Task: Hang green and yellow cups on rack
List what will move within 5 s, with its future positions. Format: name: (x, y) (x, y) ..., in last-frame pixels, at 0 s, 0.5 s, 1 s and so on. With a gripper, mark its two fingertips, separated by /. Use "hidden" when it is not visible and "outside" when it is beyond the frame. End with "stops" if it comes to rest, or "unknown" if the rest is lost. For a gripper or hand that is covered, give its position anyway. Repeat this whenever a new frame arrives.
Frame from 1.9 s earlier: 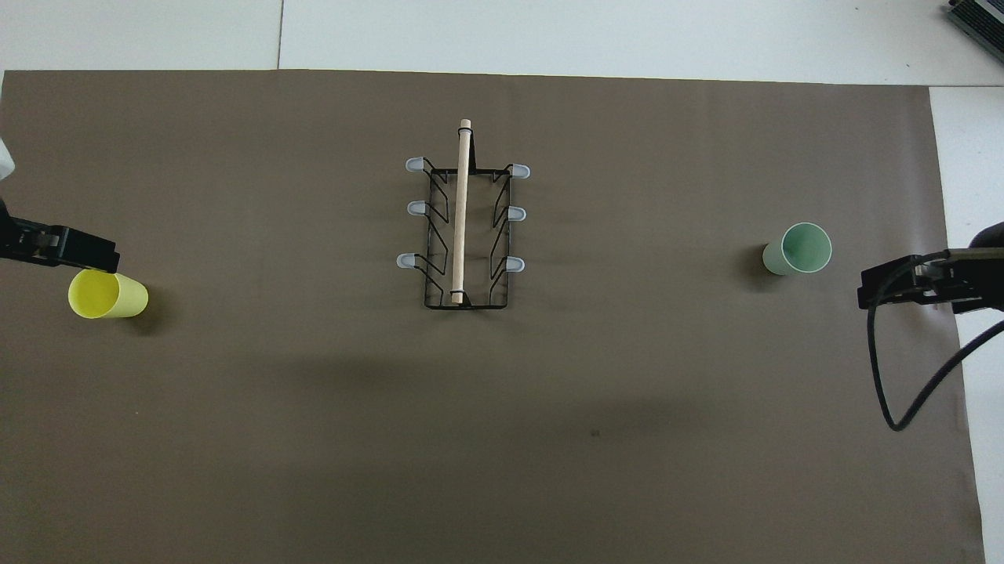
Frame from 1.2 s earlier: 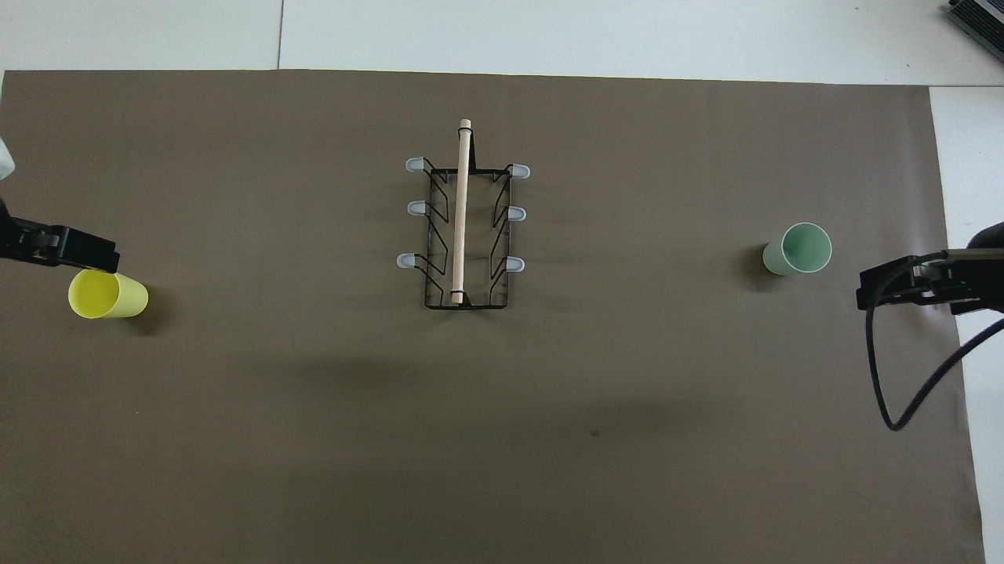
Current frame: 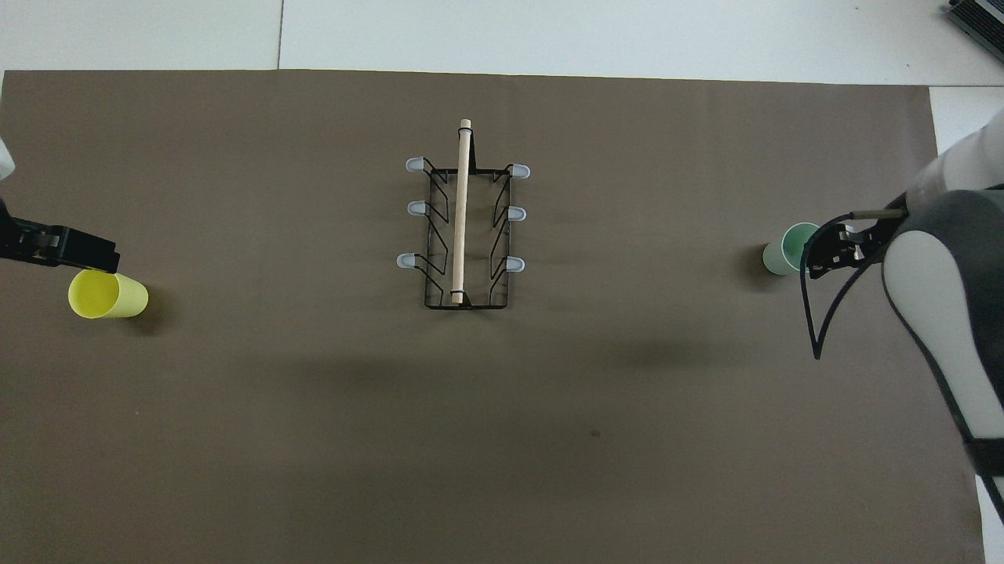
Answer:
robot's left gripper: (108, 262)/(20, 251) (108, 262)/(20, 251) (108, 262)/(20, 251) (108, 262)/(20, 251) (108, 262)/(20, 251) (108, 262)/(20, 251) (107, 265)/(20, 254) (106, 267)/(17, 258) (54, 243)/outside outside outside
robot's right gripper: (892, 271)/(815, 269) (841, 206)/(779, 235) (797, 200)/(767, 250) (780, 202)/(769, 257) (777, 208)/(776, 262) (776, 218)/(777, 271) (776, 218)/(785, 270) (782, 219)/(795, 270) (793, 224)/(805, 271) (798, 228)/(803, 265) (812, 225)/(801, 265)

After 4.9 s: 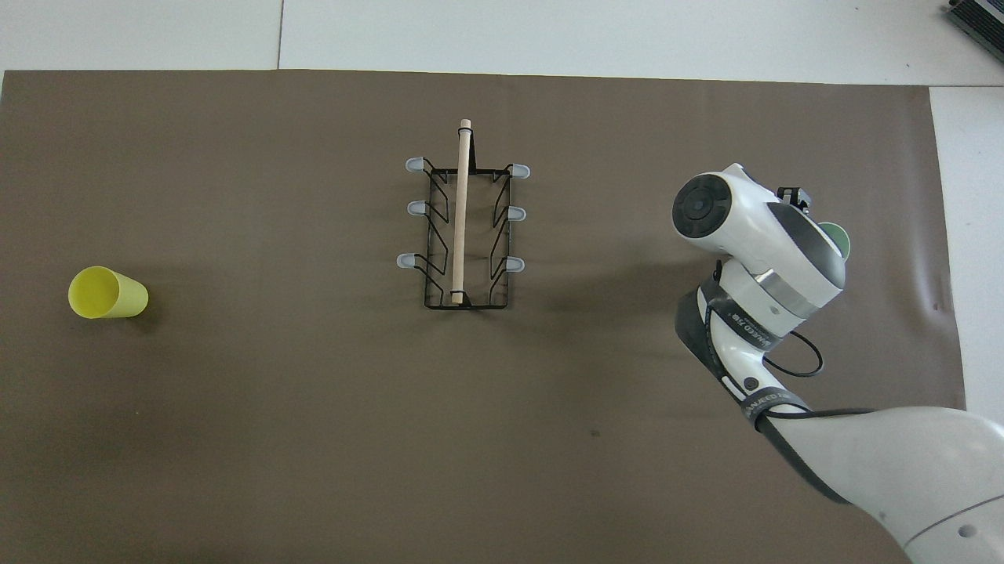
green cup: (819, 244) (792, 240) (761, 244) (724, 228) (690, 210) (660, 207) (592, 211) (566, 214) (539, 234) (519, 238) (515, 240)
yellow cup: (107, 293) (107, 293) (107, 293) (107, 293) (107, 293) (107, 293) (107, 293) (107, 293) (108, 292) (115, 294) (88, 284)
robot's left gripper: outside outside outside (1, 244)/(11, 303) (44, 272)/(56, 326) (77, 294)/(97, 345) (98, 275)/(124, 322) (108, 273)/(136, 319) (104, 270)/(133, 318) (128, 274)/(148, 308) (106, 258)/(128, 293)
robot's right gripper: (807, 224)/(799, 265) (804, 226)/(784, 266) (770, 233)/(745, 268) (727, 215)/(699, 246) (695, 199)/(667, 226) (655, 194)/(630, 224) (588, 195)/(556, 225) (567, 199)/(533, 229) (541, 217)/(507, 247) (521, 217)/(489, 249) (518, 222)/(486, 255)

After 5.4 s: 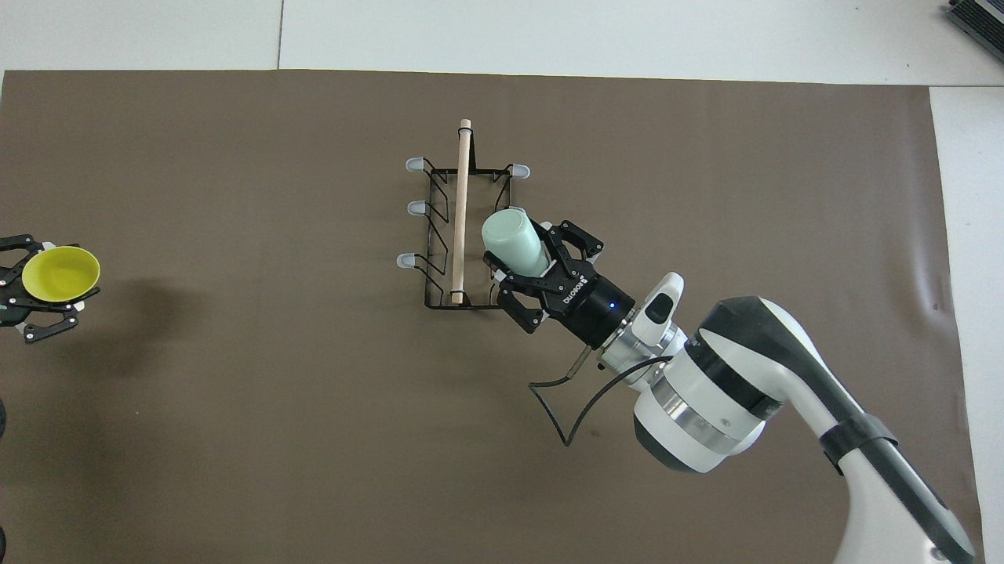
green cup: (515, 241) (511, 243) (507, 241) (504, 245) (506, 252) (509, 257) (510, 261) (510, 268) stops
yellow cup: (61, 274) (84, 244) (110, 231) (144, 218) (198, 217) (253, 222) (294, 229) (328, 236) (341, 241) (365, 245) (395, 253)
robot's left gripper: (75, 247)/(97, 286) (90, 215)/(104, 259) (109, 202)/(115, 247) (134, 188)/(131, 234) (183, 176)/(175, 222) (247, 184)/(229, 227) (308, 198)/(284, 240) (343, 210)/(318, 251) (352, 212)/(325, 251) (374, 210)/(348, 246) (396, 218)/(369, 252)
robot's right gripper: (518, 219)/(486, 253) (514, 221)/(484, 253) (509, 218)/(478, 252) (505, 222)/(476, 254) (514, 216)/(474, 262) (536, 200)/(490, 246) (611, 182)/(557, 229) (707, 141)/(650, 194) (777, 122)/(723, 180) (816, 126)/(764, 184) (835, 141)/(790, 201)

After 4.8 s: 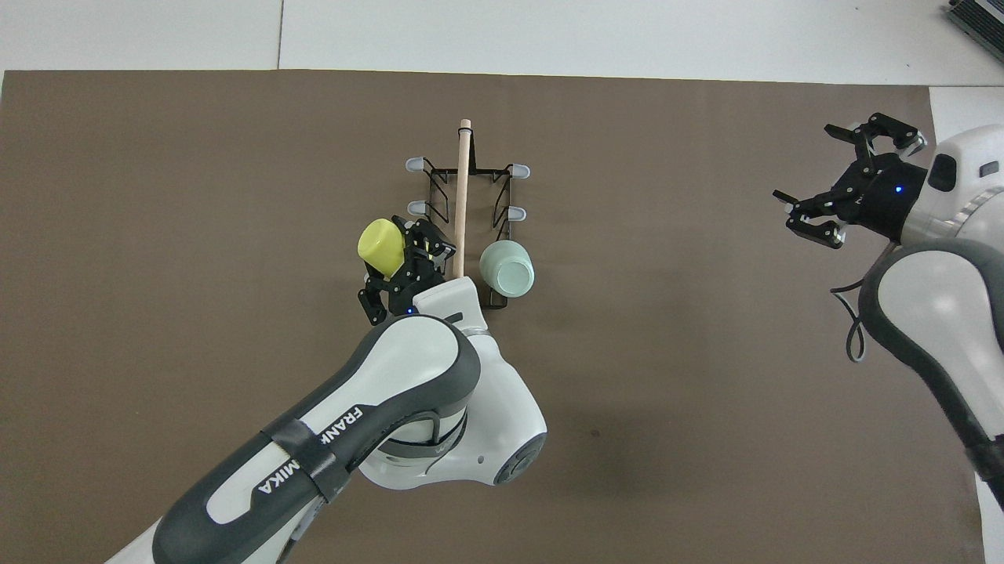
yellow cup: (384, 248) (408, 259) (409, 263) hidden (413, 266) stops
robot's left gripper: (394, 218)/(368, 252) (405, 216)/(368, 263) (416, 216)/(376, 264) (377, 197)/(329, 246) (302, 192)/(242, 232) (237, 194)/(164, 223) (148, 213)/(69, 234) (92, 236)/(10, 247) (76, 240)/outside (78, 249)/outside (78, 256)/outside
robot's right gripper: (827, 133)/(779, 192) (848, 149)/(800, 206) (878, 178)/(815, 222) (905, 233)/(828, 251) (924, 292)/(843, 294) (935, 288)/(852, 290) (935, 288)/(851, 291) (939, 293)/(856, 295) (951, 294)/(868, 294) (950, 294)/(866, 294) (958, 294)/(873, 294)

